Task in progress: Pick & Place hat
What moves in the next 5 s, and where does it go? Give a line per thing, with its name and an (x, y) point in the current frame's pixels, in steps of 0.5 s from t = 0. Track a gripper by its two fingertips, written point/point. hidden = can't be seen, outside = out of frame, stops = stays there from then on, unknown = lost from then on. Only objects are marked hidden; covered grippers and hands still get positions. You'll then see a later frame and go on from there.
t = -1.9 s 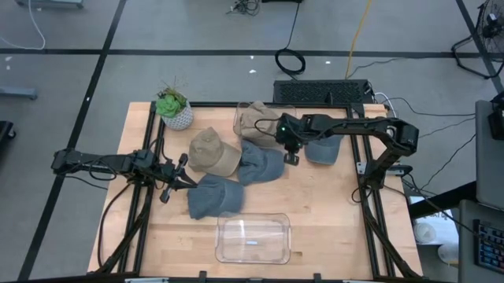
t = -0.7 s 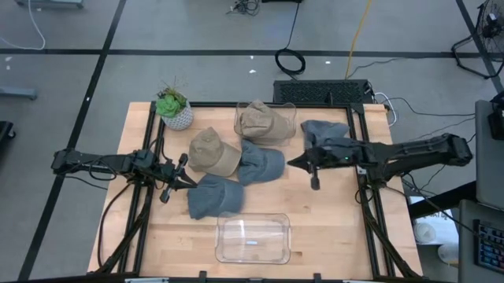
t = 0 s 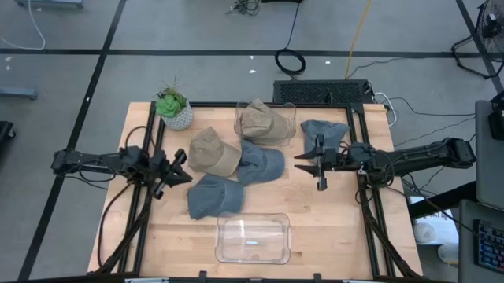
tan baseball cap: (213, 153) (213, 153) (213, 153) (213, 153) (214, 153) (217, 153) (222, 155) stops
robot's left gripper: (193, 179)/(192, 181) (199, 170)/(199, 171) (188, 153)/(192, 154) (180, 150)/(189, 150) (188, 152)/(197, 153) (203, 154)/(210, 157) (215, 153)/(217, 158) (206, 141)/(209, 152) (212, 144)/(212, 157) (216, 146)/(216, 158) (216, 150)/(216, 151)

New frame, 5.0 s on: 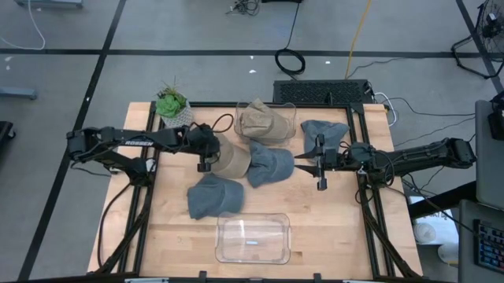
tan baseball cap: (225, 156) (220, 153) (215, 140) (213, 127) (217, 116) (229, 108) (251, 106) (266, 108) (267, 112) stops
robot's left gripper: (216, 150)/(216, 151) (213, 146)/(213, 146) (208, 132)/(208, 133) (204, 119)/(204, 119) (206, 112)/(206, 112) (218, 102)/(218, 102) (237, 100)/(237, 100) (262, 99)/(262, 99) (263, 101)/(263, 101) (264, 105)/(264, 105) (264, 105)/(264, 105)

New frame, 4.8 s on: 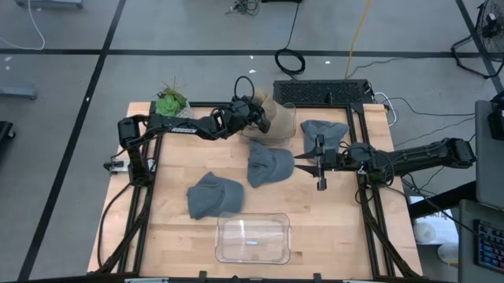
robot's left gripper: (264, 105)/(264, 105) (264, 105)/(264, 105) (265, 110)/(265, 110) (267, 116)/(267, 116) (268, 116)/(270, 118) (266, 109)/(270, 114) (259, 113)/(263, 121) (236, 133)/(237, 143) (212, 148)/(212, 157) (206, 145)/(206, 155) (206, 145)/(206, 155)
robot's right gripper: (295, 165)/(295, 158) (295, 165)/(295, 158) (295, 165)/(295, 158) (295, 165)/(295, 158) (295, 165)/(295, 158) (295, 165)/(295, 158) (295, 166)/(294, 159) (294, 168)/(294, 162) (302, 153)/(304, 148) (316, 143)/(323, 135) (303, 131)/(311, 124)

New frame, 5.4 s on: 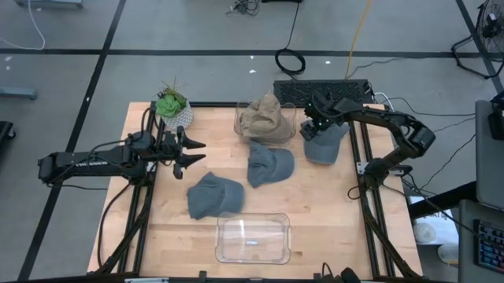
blue baseball cap: (323, 141) (323, 142) (320, 145) (324, 154) (317, 158) (320, 165) (323, 167) (323, 167) (324, 168) (321, 166) (312, 163)
robot's right gripper: (308, 131)/(316, 125) (309, 139)/(317, 133) (307, 140)/(308, 139) (317, 158)/(317, 157) (305, 159)/(306, 155) (317, 170)/(323, 164) (321, 157)/(327, 150) (322, 163)/(326, 155) (325, 166)/(328, 160) (324, 162)/(324, 162) (314, 156)/(314, 156)

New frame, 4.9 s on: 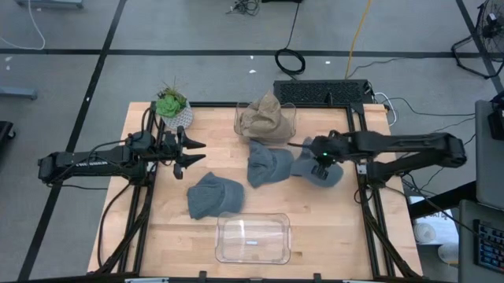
blue baseball cap: (316, 163) (295, 163) (281, 163) (278, 160) (274, 158) (273, 153) (271, 153) (269, 153) (263, 154) (264, 153) (265, 150)
robot's left gripper: (206, 145)/(206, 155) (205, 143)/(205, 153) (204, 137)/(204, 145) (209, 137)/(209, 142) (227, 145)/(227, 148) (250, 148)/(251, 157) (249, 145)/(252, 152) (250, 145)/(252, 153) (256, 144)/(257, 152) (264, 152)/(262, 163) (262, 147)/(266, 156)
robot's right gripper: (315, 157)/(315, 157) (300, 155)/(300, 155) (285, 157)/(285, 157) (284, 156)/(284, 156) (278, 151)/(278, 151) (277, 144)/(277, 144) (277, 143)/(277, 143) (275, 145)/(275, 145) (269, 144)/(269, 144) (269, 141)/(269, 141) (271, 133)/(271, 133)

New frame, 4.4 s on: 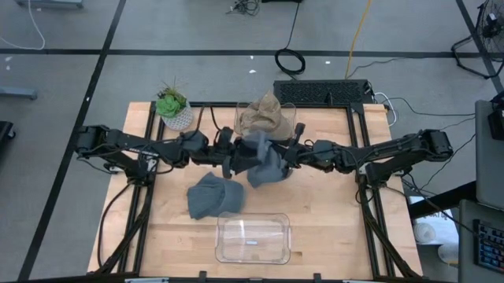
blue baseball cap: (264, 153) (265, 150) (266, 147) (262, 154) (248, 175) (235, 197) (236, 216) (245, 234) (257, 235) stops
robot's left gripper: (263, 153)/(261, 162) (261, 149)/(265, 157) (263, 140)/(266, 147) (263, 136)/(265, 141) (261, 138)/(261, 138) (238, 162)/(238, 162) (224, 235)/(223, 235) (247, 235)/(247, 236) (261, 230)/(261, 231) (263, 227)/(262, 227) (264, 222)/(261, 229)
robot's right gripper: (269, 141)/(269, 141) (269, 136)/(269, 136) (273, 129)/(273, 129) (273, 129)/(273, 129) (273, 138)/(276, 133) (285, 148)/(293, 133) (290, 145)/(297, 130) stops

